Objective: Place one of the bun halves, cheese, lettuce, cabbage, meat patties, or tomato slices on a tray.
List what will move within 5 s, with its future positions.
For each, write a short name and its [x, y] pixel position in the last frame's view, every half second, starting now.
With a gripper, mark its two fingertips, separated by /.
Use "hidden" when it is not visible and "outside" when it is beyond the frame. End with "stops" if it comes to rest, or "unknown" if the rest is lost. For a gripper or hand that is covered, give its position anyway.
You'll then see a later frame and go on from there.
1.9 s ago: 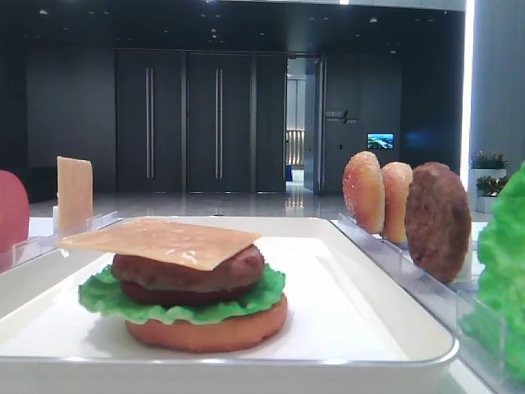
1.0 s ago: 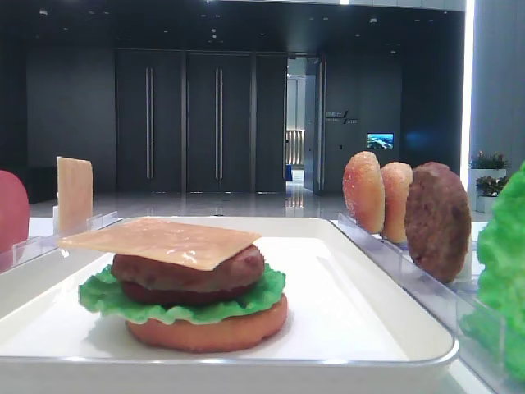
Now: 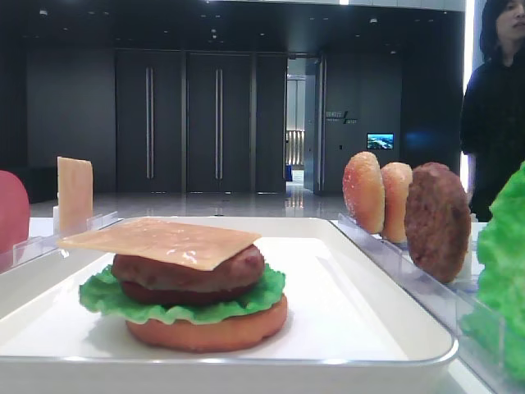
robot's right gripper: outside outside outside outside [523, 47]/outside [512, 75]/outside [503, 88]/outside [387, 62]/[426, 64] [347, 98]/[386, 101] [330, 93]/[366, 96] [328, 137]/[364, 139]

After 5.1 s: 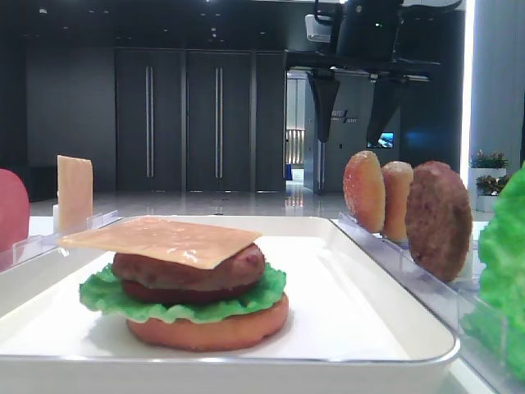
sesame top bun: [363, 192] [363, 192] [363, 192] [363, 192] [364, 190] [365, 179] [355, 150] [311, 103] [248, 41] [212, 47] [193, 98]
robot's right gripper: [327, 144]/[364, 146] [331, 160]/[367, 160] [332, 164]/[368, 164] [341, 172]/[368, 171] [349, 172]/[365, 171] [345, 156]/[360, 156] [343, 123]/[358, 125] [315, 75]/[330, 80] outside outside [203, 43]/[217, 67]

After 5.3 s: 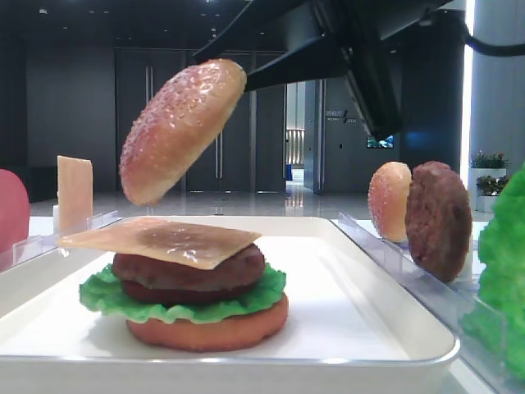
sesame top bun: [181, 130] [171, 151] [160, 172] [158, 174] [159, 177] [173, 190] [181, 201] [186, 216] stops
robot's right gripper: [192, 71]/[205, 95] [182, 96]/[195, 120] [176, 116]/[189, 138] [175, 119]/[187, 141] [178, 124]/[191, 147] [179, 125]/[210, 176] [200, 144]/[237, 191] [217, 143]/[257, 189] [254, 96]/[298, 137] [303, 58]/[349, 88] [414, 45]/[457, 61]

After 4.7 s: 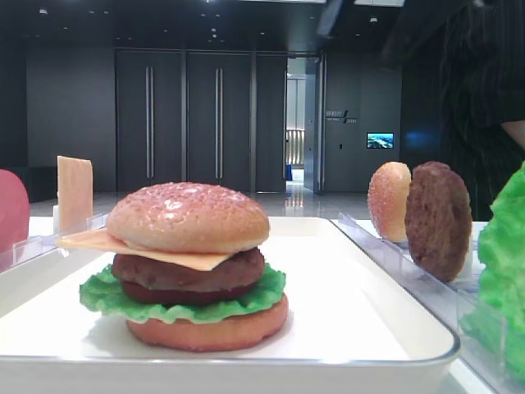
robot's right gripper: [329, 43]/[374, 68] [483, 58]/outside outside outside outside outside outside outside outside outside outside

